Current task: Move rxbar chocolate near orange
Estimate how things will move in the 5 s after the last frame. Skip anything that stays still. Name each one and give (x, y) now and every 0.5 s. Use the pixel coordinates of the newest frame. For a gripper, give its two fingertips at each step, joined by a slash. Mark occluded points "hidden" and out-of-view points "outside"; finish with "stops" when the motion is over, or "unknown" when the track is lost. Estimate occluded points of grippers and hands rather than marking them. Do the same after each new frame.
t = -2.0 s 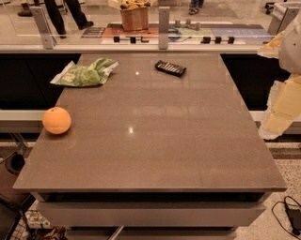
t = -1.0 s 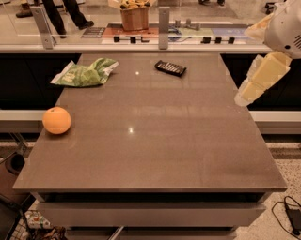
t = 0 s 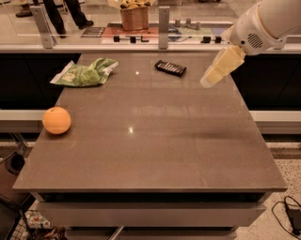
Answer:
robot gripper with yellow fingers: (204, 84)/(222, 35) (195, 83)/(214, 39) (187, 83)/(207, 42) (178, 84)/(199, 47) (169, 85)/(191, 51) (161, 84)/(185, 53) (159, 84)/(182, 56) (159, 85)/(184, 60) (160, 84)/(184, 62) (161, 82)/(182, 63) (162, 79)/(177, 65)

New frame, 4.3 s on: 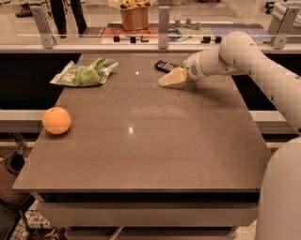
black rxbar chocolate bar: (170, 68) (167, 69) (165, 69) (163, 69) (163, 66) (165, 62) (167, 56) (169, 56) (166, 59) (161, 65) (150, 76)
robot gripper with yellow fingers: (161, 83)/(183, 62) (162, 80)/(178, 64) (163, 77)/(173, 67) (165, 74)/(170, 67) (166, 71)/(171, 64) (169, 67)/(173, 60) (174, 61)/(177, 53) (176, 60)/(179, 52) (174, 64)/(178, 55) (170, 70)/(173, 59) (159, 81)/(163, 69)

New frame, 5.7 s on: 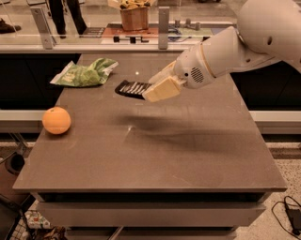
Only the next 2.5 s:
black rxbar chocolate bar: (135, 90) (129, 100) (123, 109) (117, 118) (106, 124) (105, 124)
robot gripper with yellow fingers: (145, 96)/(150, 82) (138, 106)/(143, 91) (132, 115)/(137, 99) (126, 124)/(131, 108) (116, 130)/(120, 113) (115, 131)/(119, 114)

